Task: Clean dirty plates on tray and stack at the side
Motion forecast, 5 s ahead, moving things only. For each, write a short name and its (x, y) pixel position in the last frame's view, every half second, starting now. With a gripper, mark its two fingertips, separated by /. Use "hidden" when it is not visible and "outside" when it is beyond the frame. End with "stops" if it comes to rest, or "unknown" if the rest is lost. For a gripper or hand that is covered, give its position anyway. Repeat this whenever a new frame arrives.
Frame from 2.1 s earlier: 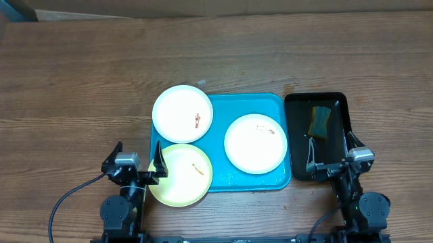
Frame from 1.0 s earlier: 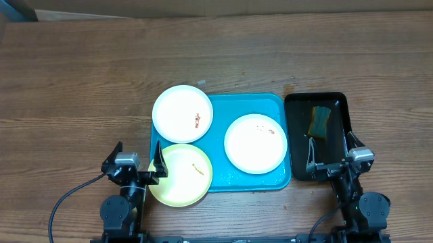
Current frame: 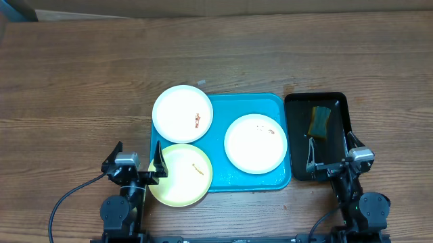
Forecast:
robot's left gripper: (122, 143)/(157, 142) (122, 143)/(157, 142) (122, 143)/(157, 142) (122, 143)/(157, 142) (122, 143)/(157, 142) (122, 143)/(157, 142) (122, 143)/(157, 142) (122, 143)/(157, 142) (122, 143)/(157, 142) (126, 145)/(162, 147) (147, 117)/(180, 121)
robot's right gripper: (311, 139)/(347, 134) (311, 139)/(347, 134) (311, 139)/(347, 134) (311, 139)/(347, 134) (311, 139)/(347, 134) (311, 139)/(347, 134) (311, 139)/(347, 134) (312, 139)/(348, 133) (311, 139)/(347, 134) (308, 141)/(341, 135) (314, 113)/(348, 114)

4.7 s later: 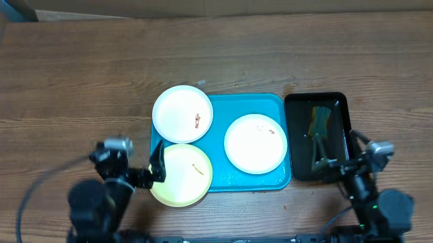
white plate: (256, 144) (256, 144) (256, 144) (256, 144) (256, 144) (256, 144) (257, 144) (252, 144) (245, 139) stops
robot's left gripper: (123, 135)/(162, 139) (175, 114)/(187, 114) (212, 144)/(230, 142) (226, 164)/(241, 161) (229, 165)/(239, 162) (231, 164)/(237, 162) (231, 165)/(236, 163) (224, 154)/(224, 154) (209, 142)/(218, 141) (205, 133)/(227, 132) (204, 136)/(227, 135)
robot's right gripper: (316, 134)/(350, 130) (300, 102)/(331, 108) (301, 103)/(331, 111) (323, 95)/(351, 108) (323, 95)/(351, 108) (323, 95)/(351, 108) (323, 95)/(351, 108) (323, 95)/(351, 108) (323, 95)/(351, 108) (321, 87)/(347, 99) (324, 138)/(324, 138)

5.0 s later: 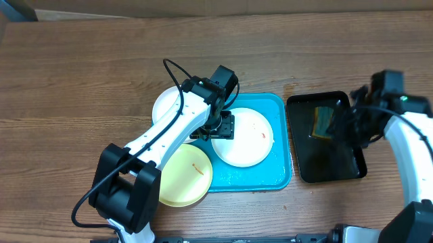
robot's left gripper: (204, 136)/(227, 136) (204, 136)/(228, 136) (203, 137)/(228, 136) (204, 134)/(230, 134) (206, 133)/(230, 132) (207, 133)/(232, 132) (209, 135)/(229, 134) (207, 148)/(221, 146) (211, 144)/(219, 143) (212, 142)/(220, 140) (219, 143)/(220, 143)
robot's right gripper: (326, 135)/(326, 135) (300, 161)/(300, 161) (293, 163)/(293, 163) (297, 115)/(297, 115) (295, 118)/(296, 118) (288, 119)/(288, 119) (289, 107)/(299, 110) (300, 103)/(313, 106) (308, 102)/(321, 106) (314, 102)/(331, 108) (317, 105)/(335, 111)

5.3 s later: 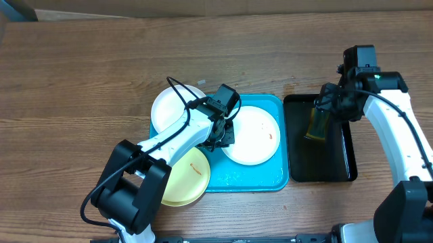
robot's right gripper: (318, 106)/(336, 112) (317, 114)/(335, 120) (311, 124)/(330, 131) (316, 138)/(317, 138) (310, 123)/(327, 129) (313, 133)/(319, 135) (307, 120)/(328, 127) (315, 124)/(316, 125) (308, 125)/(327, 130) (310, 130)/(326, 135) (310, 130)/(326, 135)

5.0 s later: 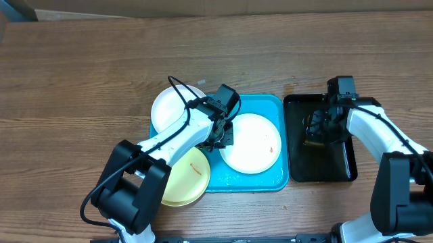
white plate: (250, 143) (250, 143) (250, 143) (250, 143) (249, 143) (247, 140) stops
green and yellow sponge: (315, 130) (315, 130) (315, 130) (315, 130) (315, 130) (314, 129) (312, 128) (315, 125) (316, 125) (315, 126) (300, 118)
robot's right gripper: (310, 130)/(326, 135) (313, 130)/(321, 133) (315, 131)/(317, 132) (316, 132)/(316, 132) (316, 131)/(316, 131) (312, 125)/(312, 125) (313, 128)/(313, 128) (316, 124)/(316, 124) (316, 123)/(316, 123) (315, 127)/(315, 127) (298, 114)/(298, 114)

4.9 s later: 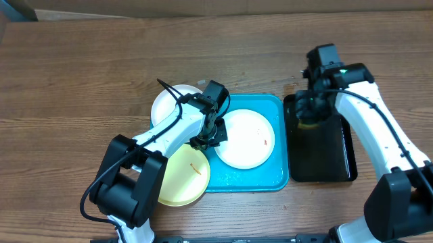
green and yellow sponge: (309, 115) (265, 126) (262, 131) (262, 137) (258, 138) (260, 126) (294, 119) (319, 119) (318, 126) stops
robot's right gripper: (307, 113)/(307, 113) (265, 122)/(265, 122) (269, 127)/(269, 127) (261, 136)/(261, 136) (253, 140)/(253, 140) (260, 126)/(260, 126) (294, 118)/(294, 118) (319, 117)/(319, 117) (309, 123)/(324, 125) (331, 92)/(353, 100) (351, 94)/(380, 112)

